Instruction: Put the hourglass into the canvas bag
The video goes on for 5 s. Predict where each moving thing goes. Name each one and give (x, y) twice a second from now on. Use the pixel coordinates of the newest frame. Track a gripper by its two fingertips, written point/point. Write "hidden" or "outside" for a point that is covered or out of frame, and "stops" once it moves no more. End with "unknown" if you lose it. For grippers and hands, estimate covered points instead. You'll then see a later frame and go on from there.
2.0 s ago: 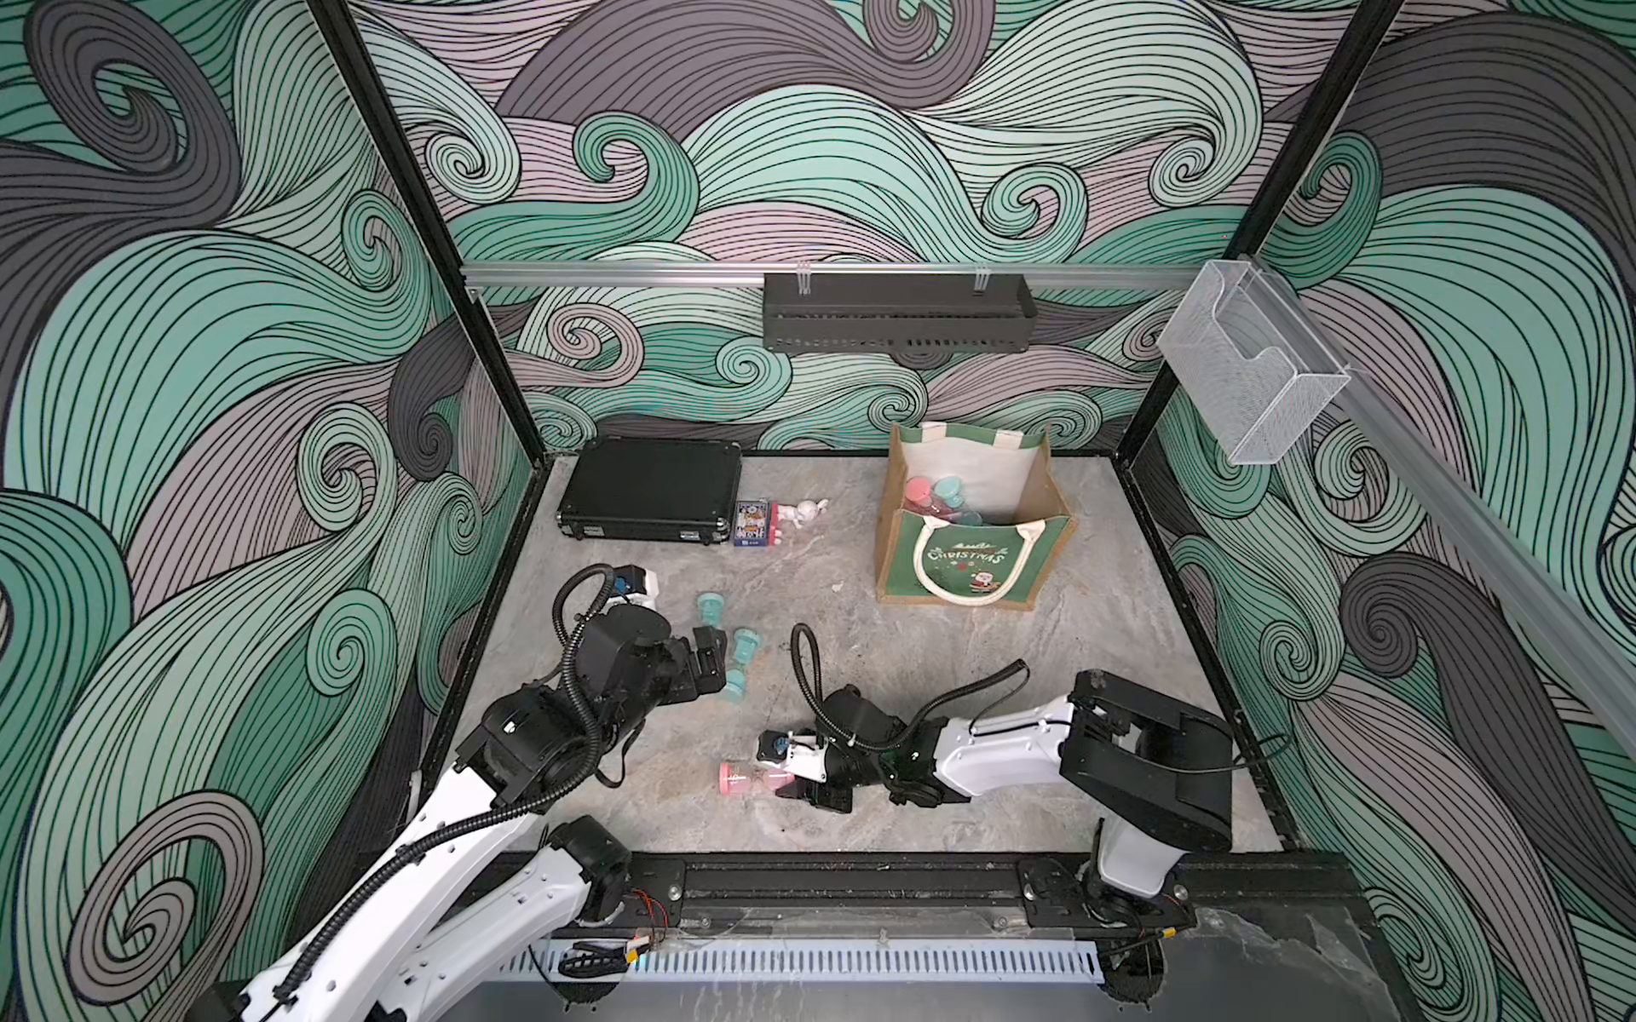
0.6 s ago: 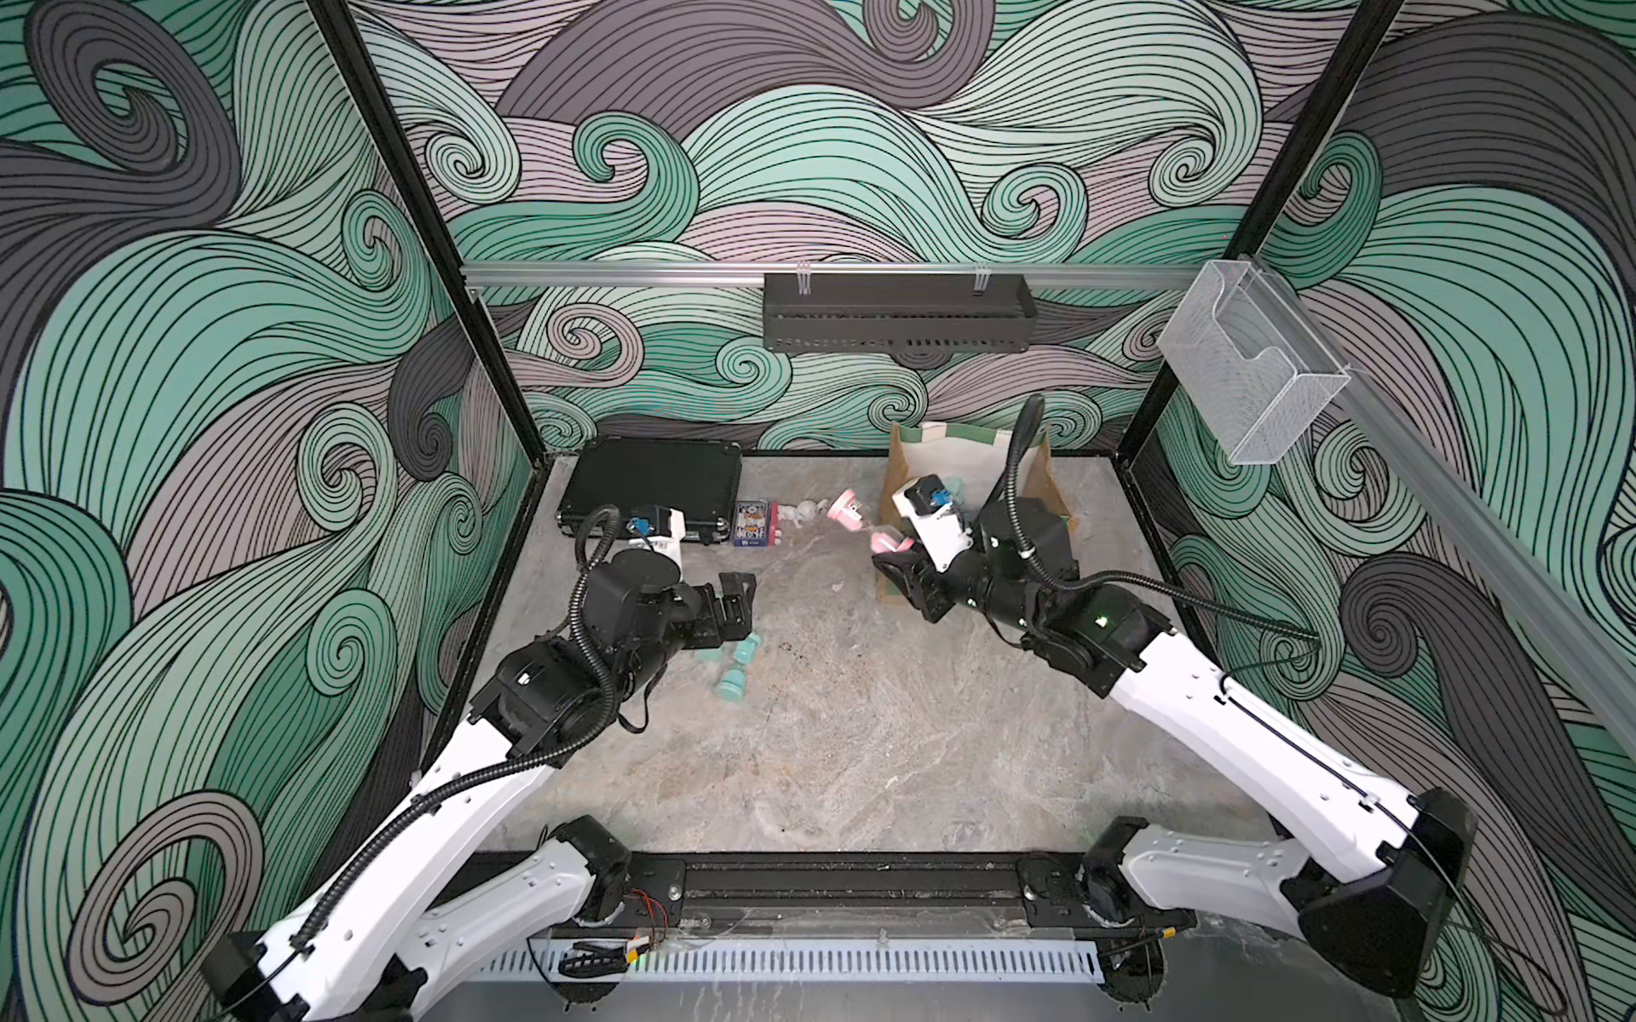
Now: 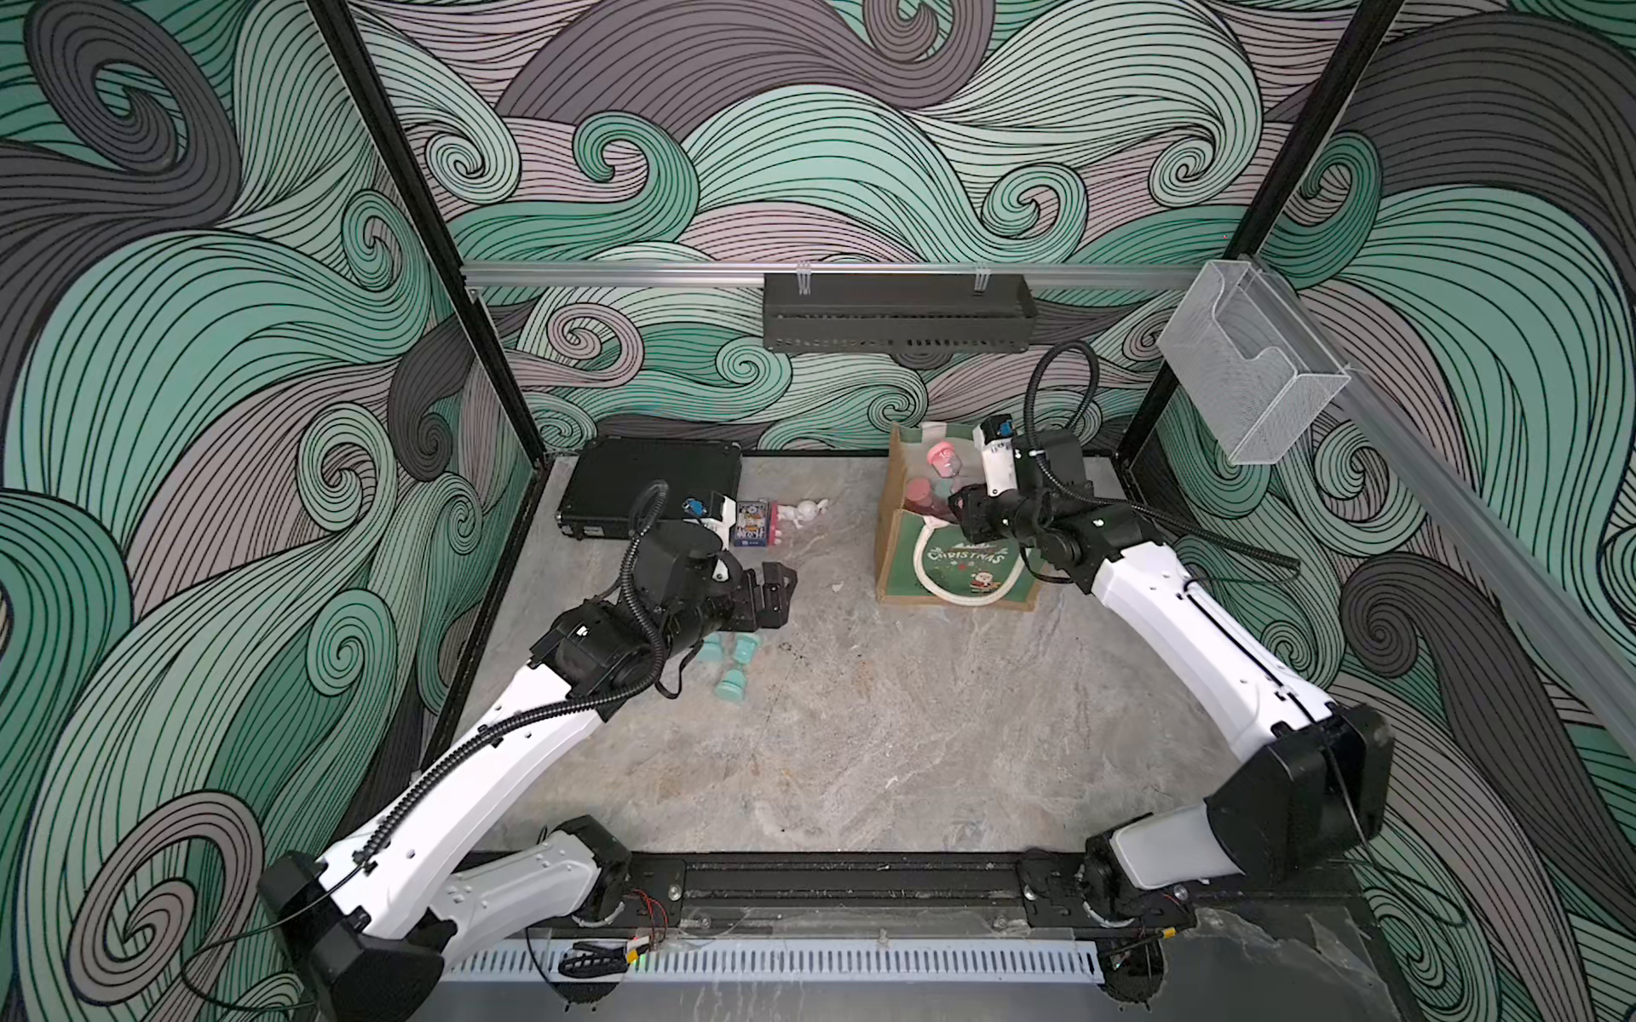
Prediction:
robot's left gripper: (724, 577)/(793, 577) (735, 574)/(803, 575) (734, 571)/(802, 571) (732, 570)/(800, 570) (714, 574)/(784, 572) (668, 603)/(741, 596) (641, 623)/(715, 611) stops
robot's right gripper: (954, 501)/(980, 497) (958, 507)/(983, 505) (956, 512)/(981, 511) (955, 490)/(1004, 490) (911, 491)/(975, 485) (812, 613)/(872, 596) (742, 664)/(798, 643) (716, 678)/(772, 652) (758, 696)/(809, 663) (754, 684)/(791, 661) (766, 681)/(790, 666)

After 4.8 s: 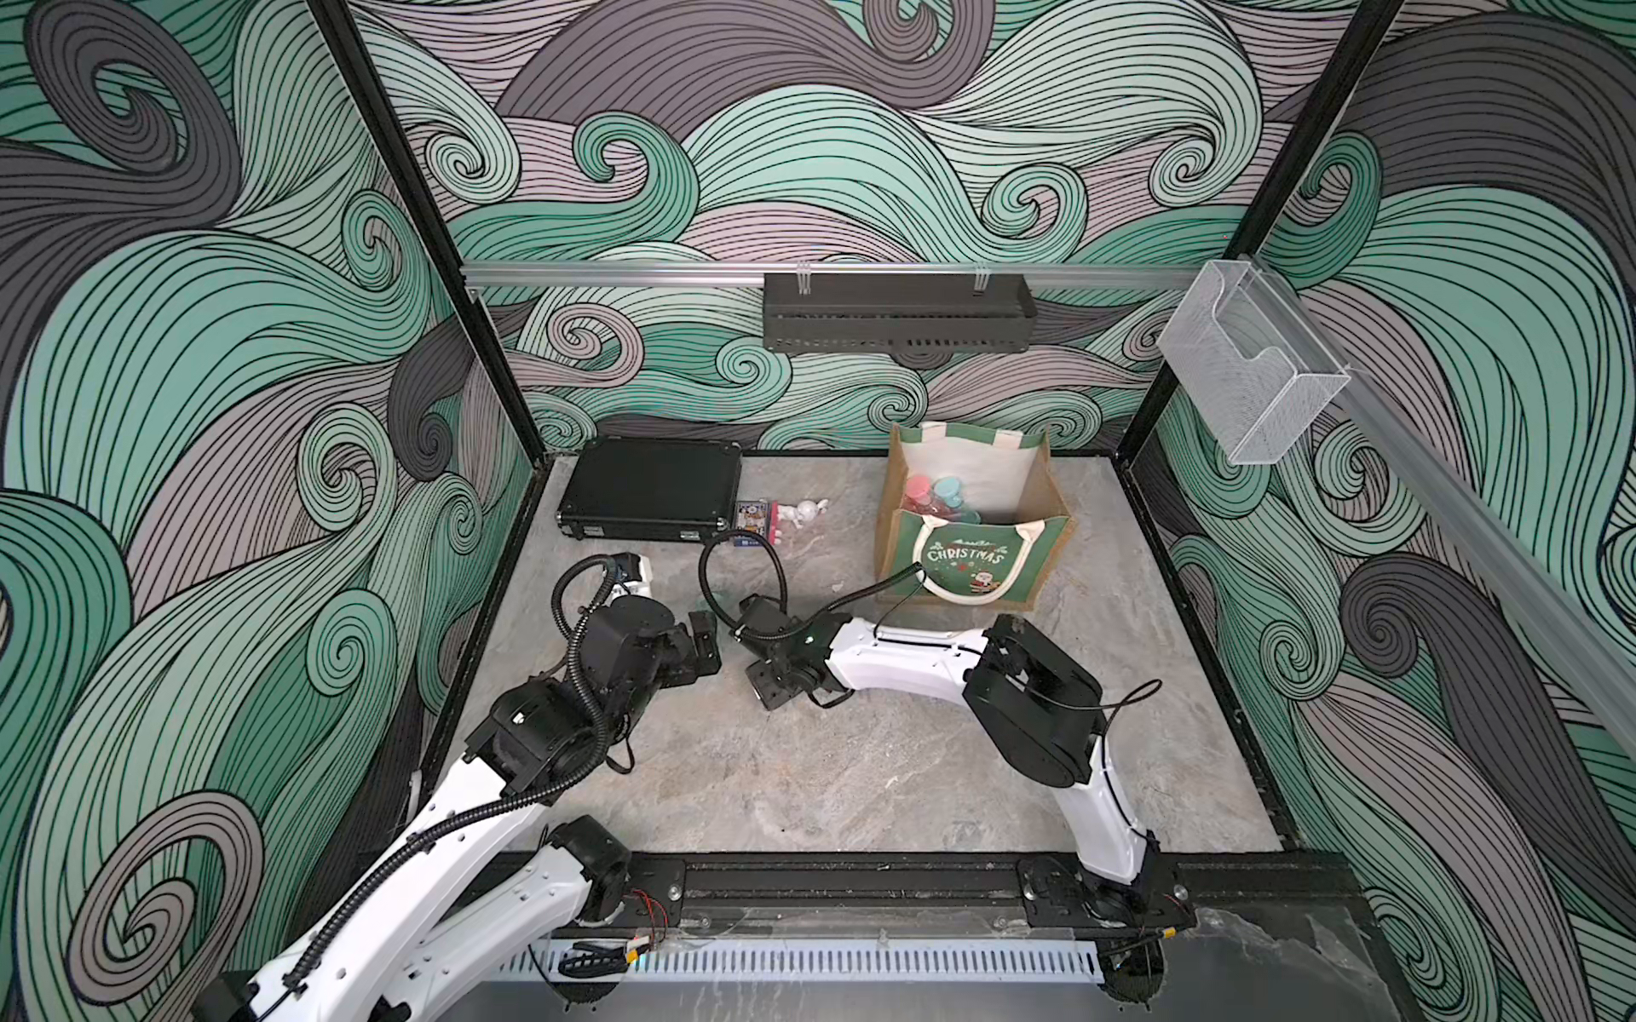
teal hourglass: hidden hidden (821, 529) (917, 468) (963, 467) hidden hidden hidden hidden (992, 516) (992, 516)
robot's left gripper: (639, 630)/(713, 618) (643, 629)/(717, 618) (641, 611)/(717, 602) (701, 593)/(771, 594) (730, 584)/(797, 586) (733, 583)/(800, 585) (728, 580)/(796, 582) (718, 580)/(786, 580) (674, 599)/(746, 591) (623, 629)/(697, 611) (627, 645)/(700, 628)
robot's right gripper: (762, 684)/(793, 665) (775, 676)/(797, 662) (799, 592)/(824, 581) (901, 498)/(929, 494) (946, 493)/(973, 495) (954, 510)/(978, 515) (954, 502)/(991, 508) (954, 474)/(1008, 483) (828, 546)/(886, 534) (745, 623)/(799, 606) (709, 645)/(758, 632)

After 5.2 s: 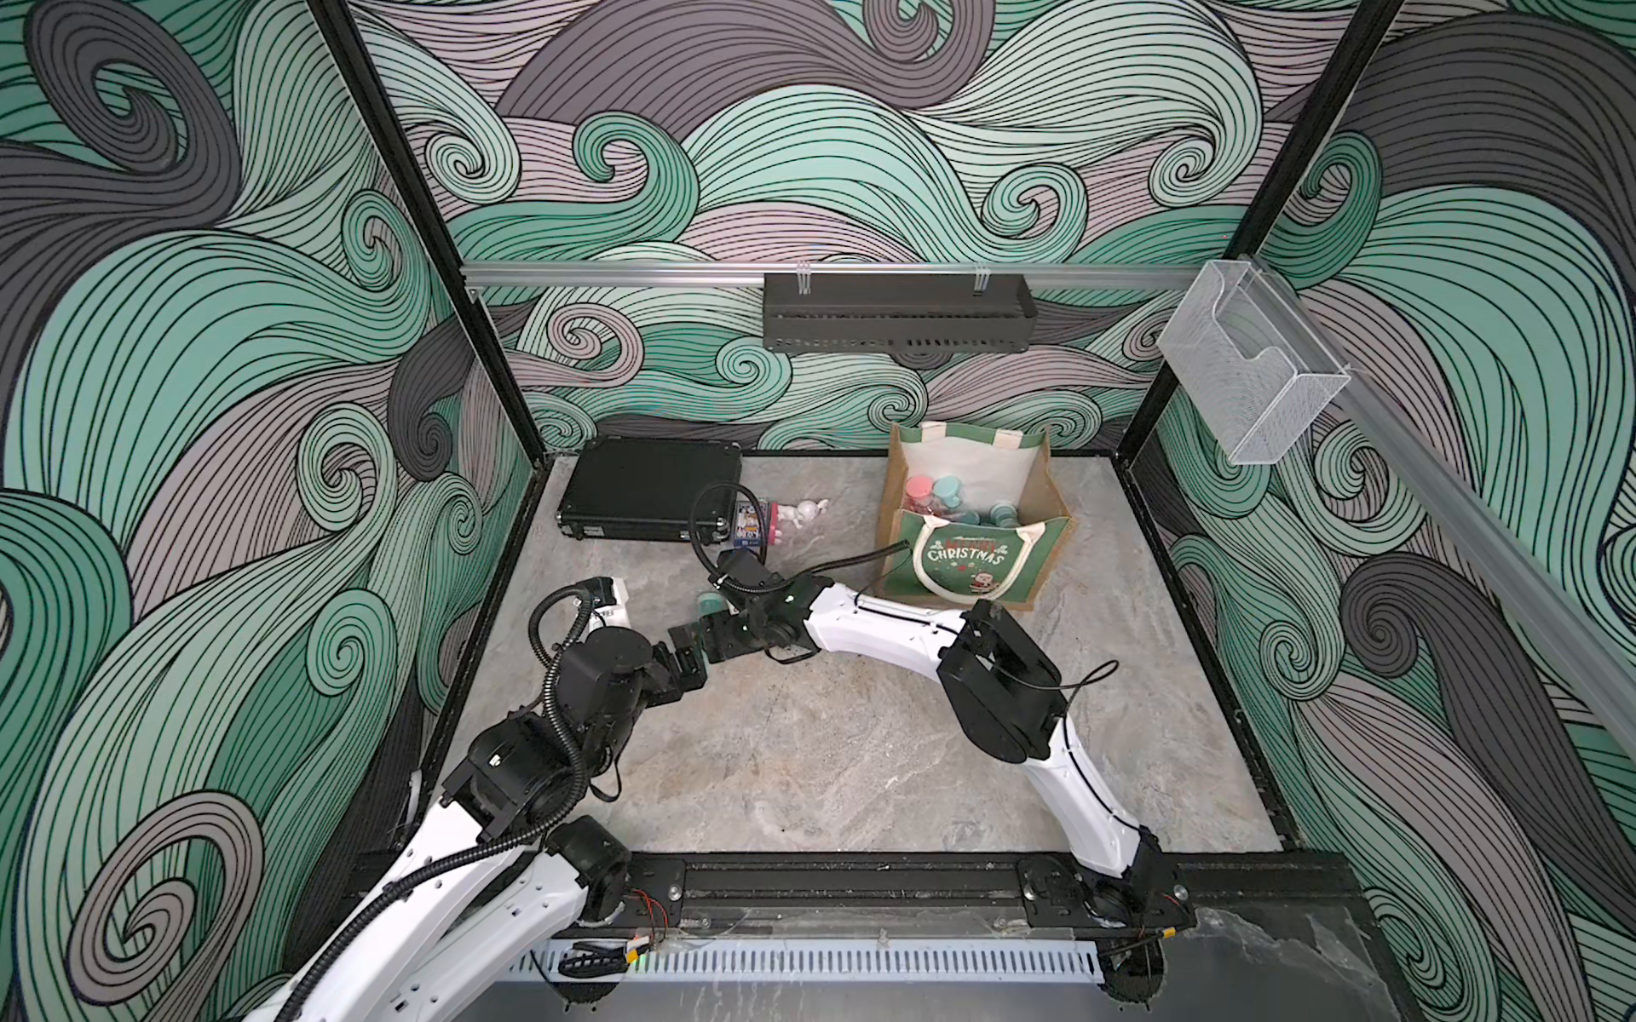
teal hourglass: (711, 626) (708, 623) (716, 621) (716, 618) (727, 598) (789, 513) (928, 451) (960, 469) (955, 487) (947, 496) (944, 498)
robot's left gripper: (627, 646)/(699, 629) (628, 644)/(699, 626) (627, 642)/(698, 624) (627, 642)/(699, 624) (627, 636)/(700, 619) (631, 610)/(705, 597) (692, 597)/(762, 592) (722, 593)/(789, 591) (724, 593)/(791, 591) (720, 592)/(787, 589) (675, 545)/(749, 540)
robot's right gripper: (703, 643)/(747, 631) (714, 652)/(754, 637) (724, 644)/(757, 626) (727, 638)/(750, 624) (731, 631)/(753, 617) (784, 545)/(810, 536) (928, 488)/(956, 487) (966, 499)/(993, 503) (957, 514)/(982, 518) (959, 490)/(1001, 497) (1048, 464)/(1119, 487)

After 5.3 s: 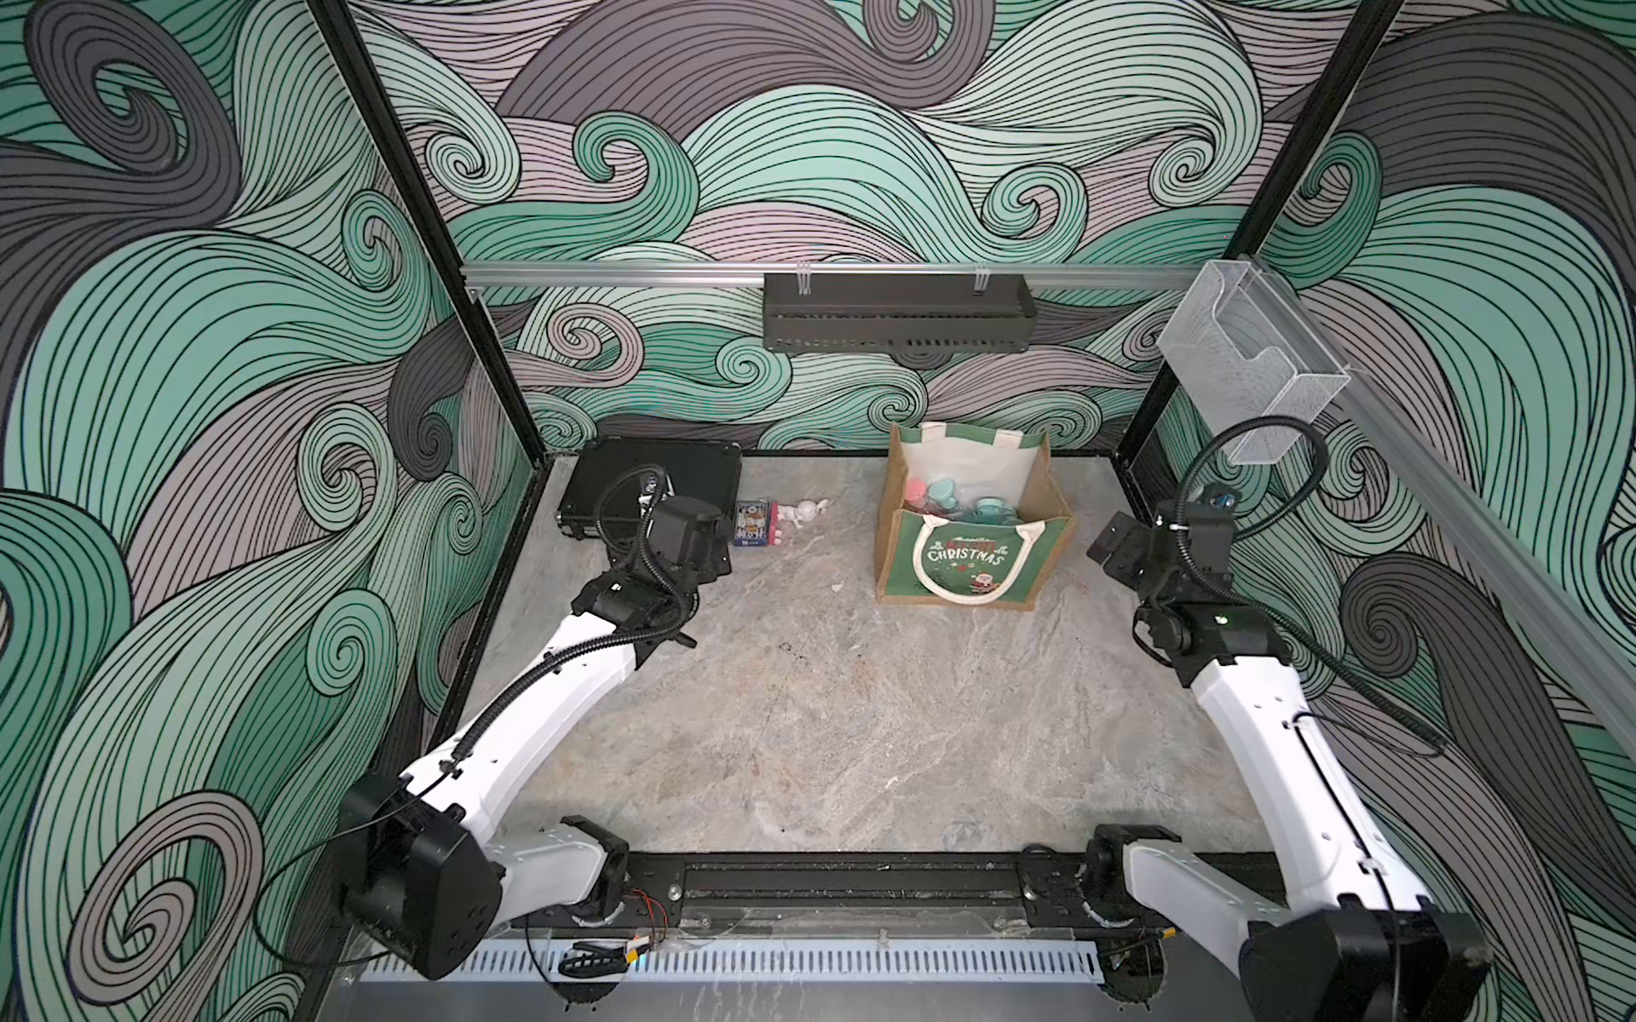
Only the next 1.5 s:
robot's left gripper: (632, 545)/(704, 532) (548, 613)/(605, 593) (591, 610)/(651, 602) (588, 600)/(651, 590)
robot's right gripper: (1112, 527)/(1181, 566) (1067, 600)/(1129, 626) (1013, 598)/(1073, 602) (1010, 589)/(1070, 590)

